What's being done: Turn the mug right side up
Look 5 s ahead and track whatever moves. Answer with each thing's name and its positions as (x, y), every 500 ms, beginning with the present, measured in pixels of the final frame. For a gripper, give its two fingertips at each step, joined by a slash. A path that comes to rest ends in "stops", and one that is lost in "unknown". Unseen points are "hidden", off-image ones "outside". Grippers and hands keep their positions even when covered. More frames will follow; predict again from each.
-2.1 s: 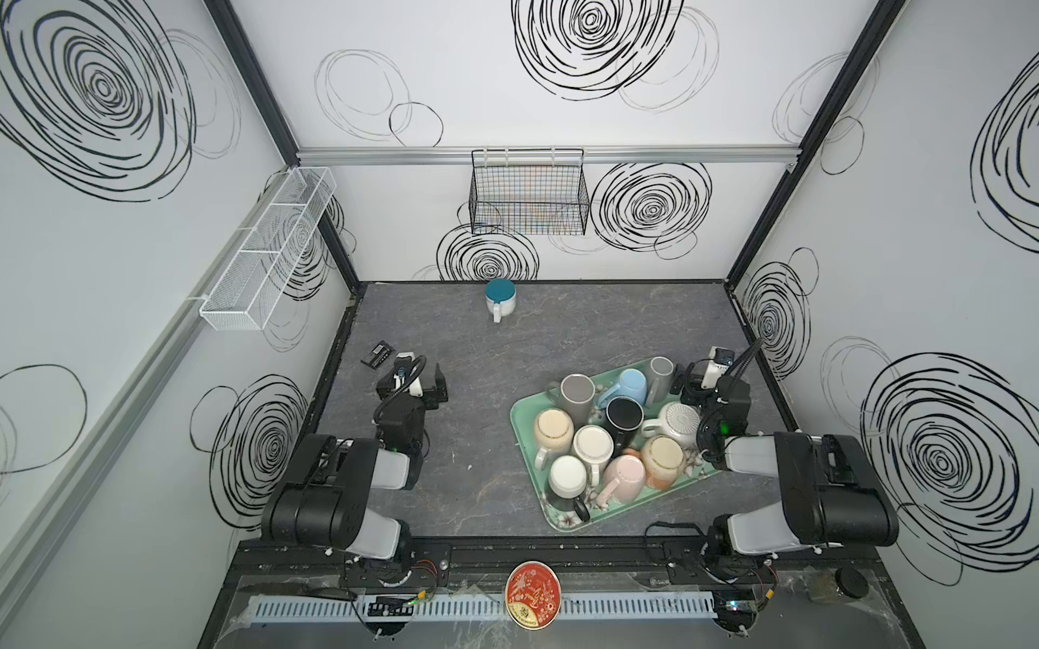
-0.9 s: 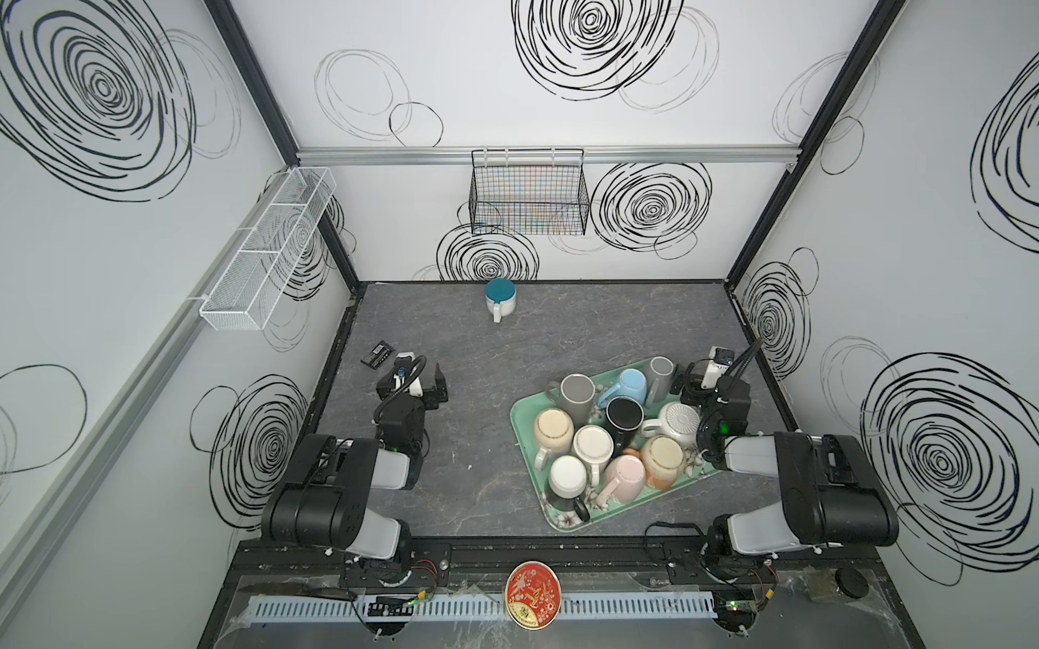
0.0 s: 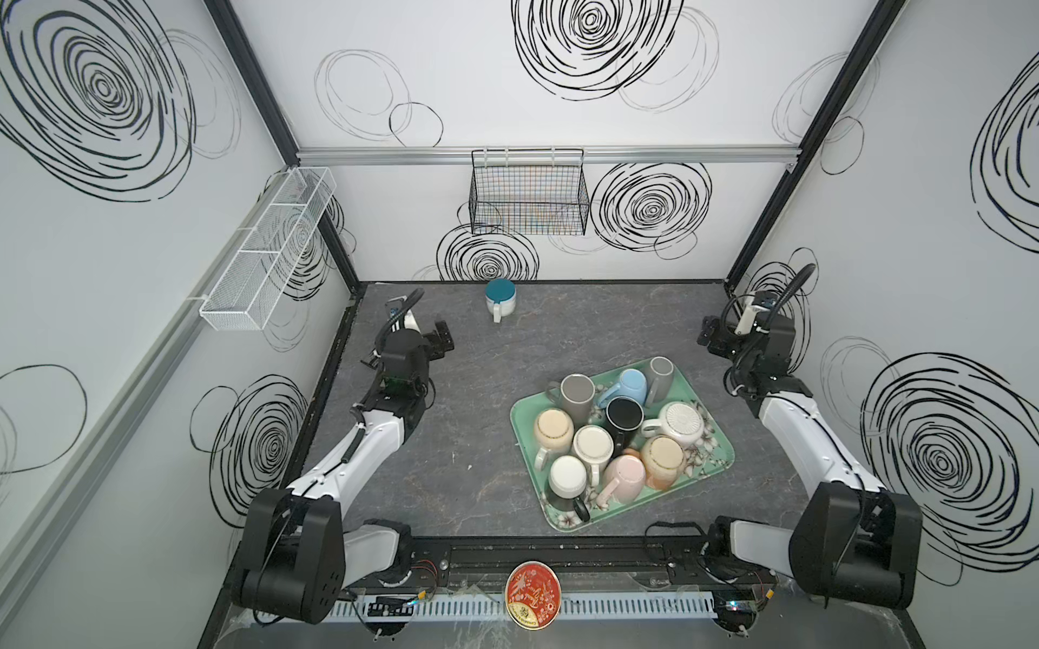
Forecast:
green floral tray: (622, 445) (622, 445) (622, 445) (622, 445) (623, 436) (628, 410) (631, 367) (629, 349) stops
black mug with white base: (567, 484) (567, 484) (567, 484) (567, 484) (567, 472) (567, 438) (567, 384) (567, 361) hidden (567, 360) (567, 360)
pink mug: (622, 480) (622, 480) (622, 480) (622, 480) (621, 470) (619, 440) (614, 390) (612, 370) stops
wide grey mug: (576, 398) (576, 398) (576, 398) (576, 398) (578, 389) (584, 363) (592, 321) (593, 304) stops
light blue mug: (627, 389) (627, 389) (627, 389) (627, 389) (628, 382) (633, 360) (638, 324) (640, 309) stops
narrow grey mug: (659, 380) (659, 380) (659, 380) (659, 380) (661, 374) (666, 355) (670, 322) (670, 309) hidden (670, 308) (670, 308)
beige mug: (552, 433) (552, 433) (552, 433) (552, 433) (554, 423) (558, 393) (565, 345) (567, 326) stops
small white mug: (593, 449) (593, 449) (593, 449) (593, 449) (593, 440) (594, 412) (596, 365) (595, 345) stops
black mug: (622, 422) (622, 422) (622, 422) (622, 422) (623, 414) (625, 389) (628, 347) (627, 330) stops
wide white mug: (677, 425) (677, 425) (677, 425) (677, 425) (677, 418) (679, 398) (677, 360) (675, 345) (675, 344) hidden hidden
orange and cream mug: (661, 462) (661, 462) (661, 462) (661, 462) (660, 454) (657, 428) (654, 385) (649, 366) stops
robot's left gripper: (397, 327)/(438, 317) (463, 400)/(502, 393) (506, 450)/(528, 440) (518, 451)/(528, 445) (525, 435)/(527, 434) (532, 403)/(533, 403) (543, 350)/(544, 350) (541, 331)/(549, 327) (518, 308)/(533, 303) (568, 379)/(589, 379) (564, 370)/(580, 368)
robot's right gripper: (706, 319)/(743, 330) (701, 389)/(722, 402) (682, 401)/(707, 412) (683, 403)/(708, 412) (695, 397)/(699, 397) (698, 378)/(701, 379) (701, 345)/(703, 346) (697, 333)/(703, 335) (692, 321)/(702, 325) (640, 343)/(650, 347) (640, 360)/(649, 365)

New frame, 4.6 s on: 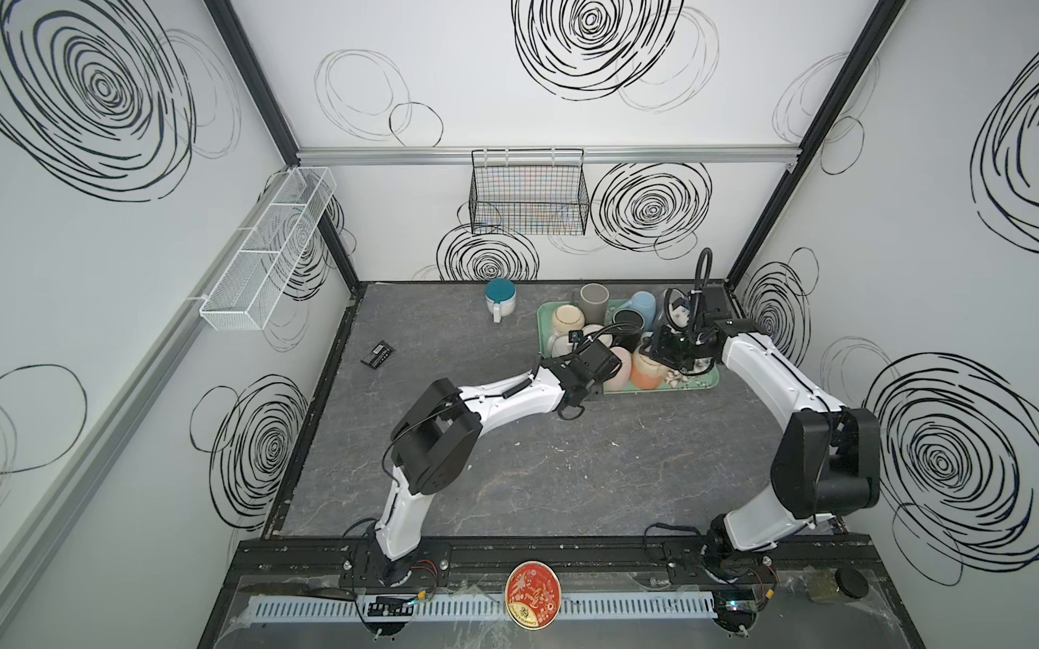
black mug with white base: (567, 360) (567, 360) (567, 360) hidden (550, 324) (530, 277) (543, 256) (542, 255) (519, 274) (504, 311) (505, 322)
robot's left gripper: (571, 382)/(592, 381) (561, 369)/(577, 366) (564, 372)/(570, 371) (561, 372)/(566, 372) (552, 348)/(557, 346) (537, 292)/(539, 289) (550, 276)/(551, 273) (552, 278)/(553, 275) (510, 307)/(516, 297) (471, 346)/(484, 335) (444, 375)/(463, 366)
robot's right gripper: (640, 350)/(649, 355) (639, 363)/(648, 369) (633, 362)/(641, 367) (626, 357)/(634, 363) (608, 331)/(614, 337) (582, 303)/(587, 310) (559, 281)/(562, 286) (557, 277)/(557, 279) (532, 293)/(534, 295) (519, 320)/(522, 319) (523, 340)/(526, 338)

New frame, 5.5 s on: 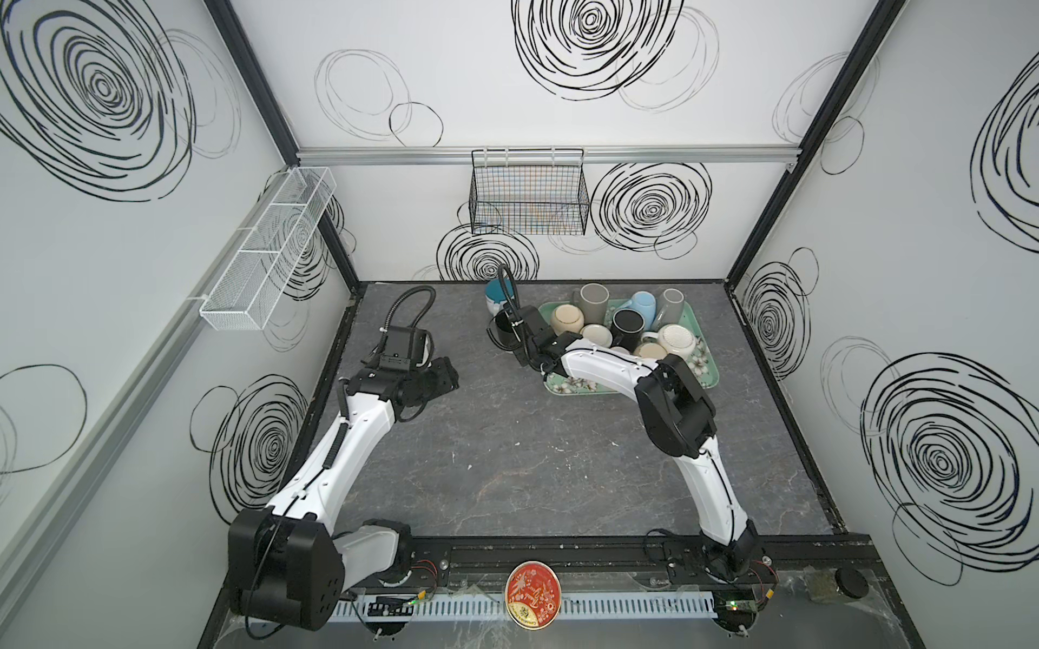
pink mug: (612, 368) (612, 368) (612, 368) (612, 368) (612, 368) (612, 368) (612, 367) (611, 365) (603, 366) (600, 339) (593, 300)
robot's left gripper: (436, 385)/(457, 376) (451, 377)/(472, 370) (554, 360)/(575, 367) (594, 371)/(613, 383) (592, 365)/(608, 376) (598, 369)/(609, 376) (598, 371)/(609, 378) (601, 376)/(605, 379) (592, 382)/(596, 384) (598, 365)/(602, 368) (586, 315)/(591, 316)
robot's right gripper: (522, 341)/(534, 333) (530, 321)/(547, 314) (633, 304)/(650, 309) (663, 335)/(679, 343) (656, 356)/(671, 365) (655, 354)/(670, 364) (655, 355)/(670, 364) (654, 356)/(669, 365) (654, 352)/(667, 361) (663, 326)/(673, 336) (658, 303)/(664, 311)

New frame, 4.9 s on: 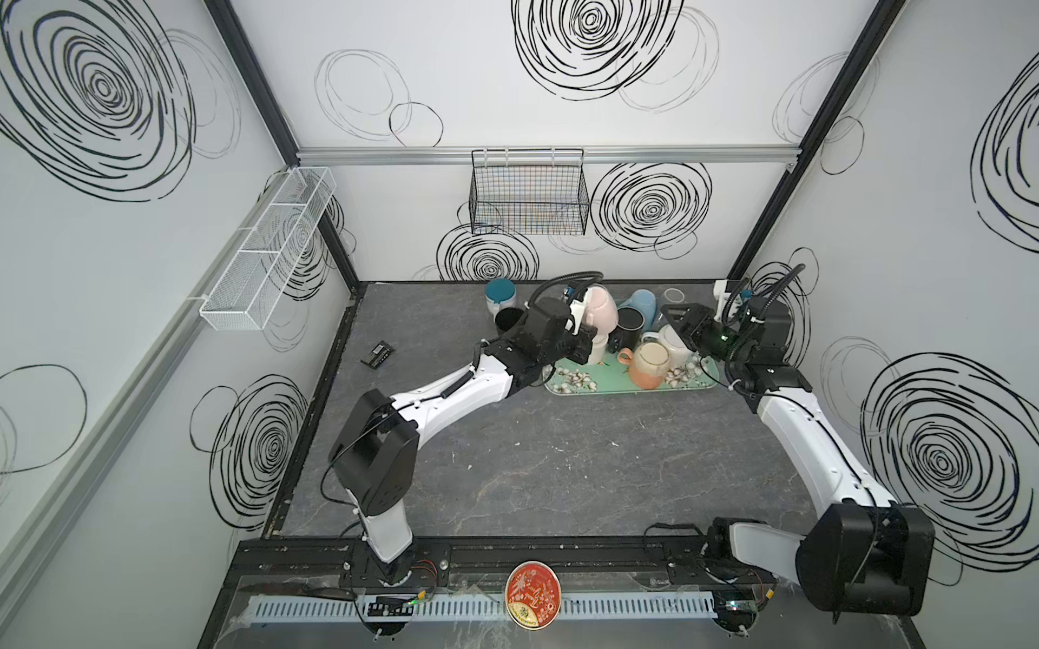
pink mug: (599, 312) (567, 251) (558, 242) (550, 249) (558, 264) (568, 276) (567, 283) (565, 296) (564, 305) (566, 313) (568, 320)
robot's left gripper: (590, 328)/(595, 330) (567, 272)/(572, 272) (568, 257)/(571, 256) (568, 256)/(569, 255) (576, 271)/(577, 271) (591, 284)/(592, 284) (592, 284)/(593, 284) (590, 298)/(591, 297) (588, 312)/(592, 308) (578, 313)/(586, 305) (539, 263)/(549, 263)
robot's right gripper: (662, 308)/(668, 316) (621, 285)/(622, 293) (596, 270)/(594, 279) (585, 263)/(582, 269) (580, 297)/(586, 298) (577, 311)/(586, 308) (574, 313)/(586, 306) (576, 319)/(583, 314) (577, 329)/(580, 326) (577, 328)/(579, 325) (591, 316)/(593, 314)

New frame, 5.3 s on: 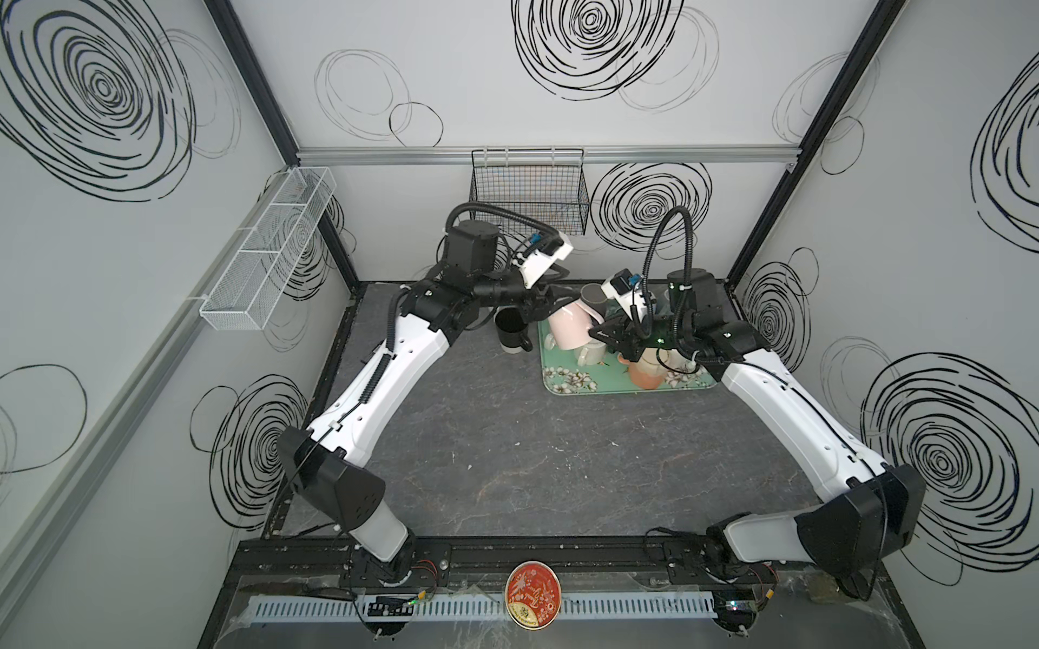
pink mug: (570, 325) (570, 357) (568, 371) (571, 377) (579, 380) (583, 383) (575, 393) (547, 371) (526, 358) (529, 367) (529, 372)
robot's left gripper: (567, 273)/(578, 294) (585, 324)/(588, 349) (582, 342)/(583, 360) (590, 348)/(590, 360) (593, 350)/(593, 355) (588, 349)/(589, 352) (573, 361)/(574, 363) (519, 342)/(521, 344) (510, 336)/(512, 337) (514, 345)/(516, 346) (515, 349)/(517, 350)
robot's right gripper: (591, 330)/(592, 328) (587, 357)/(588, 354) (586, 366)/(587, 363) (588, 368)/(590, 366) (591, 367)/(593, 365) (589, 362)/(592, 360) (590, 330)/(599, 323) (573, 326)/(583, 325) (521, 314)/(531, 310) (511, 344)/(521, 338) (514, 353)/(522, 347)

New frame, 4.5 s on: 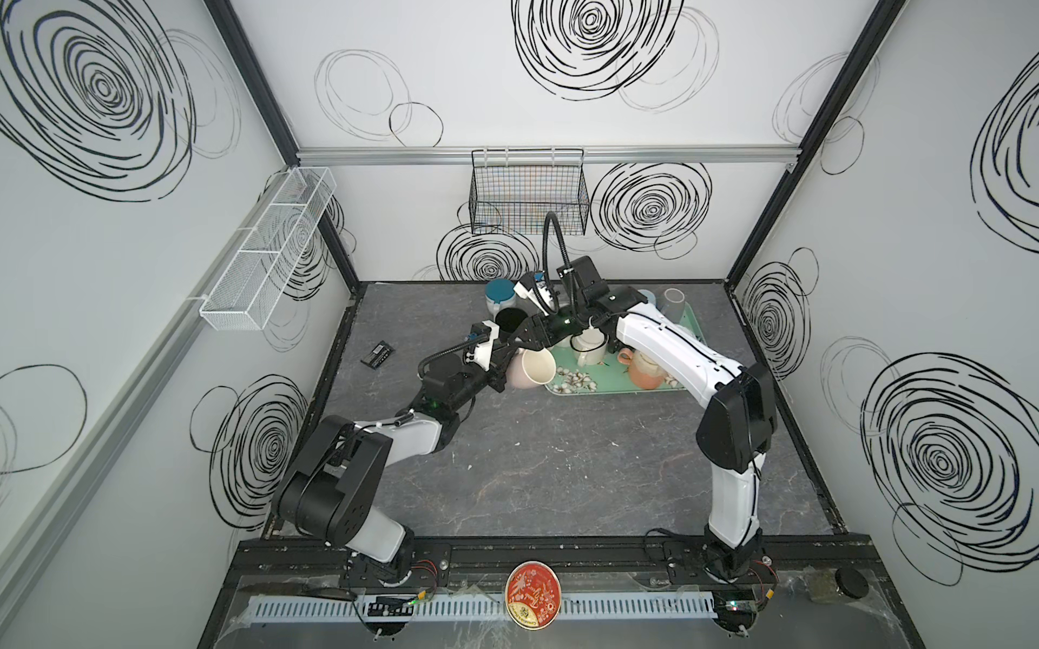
pink mug: (529, 367) (529, 372) (530, 376) (528, 381) (523, 384) (519, 383) (504, 396) (485, 418) stops
robot's left gripper: (514, 344)/(516, 345) (515, 348)/(517, 349) (518, 355)/(520, 356) (511, 361)/(515, 363) (500, 367)/(511, 371) (487, 365)/(499, 368) (458, 372)/(468, 371) (446, 357)/(458, 355) (432, 393)/(445, 383) (464, 415)/(487, 398) (467, 414)/(497, 390)
robot's right gripper: (511, 342)/(521, 336) (514, 352)/(522, 346) (517, 356)/(519, 354) (510, 361)/(512, 359) (507, 365)/(510, 363) (500, 364)/(503, 362) (475, 383)/(486, 374) (483, 374)/(492, 368) (488, 383)/(499, 377) (501, 398)/(513, 394) (501, 409)/(511, 407)

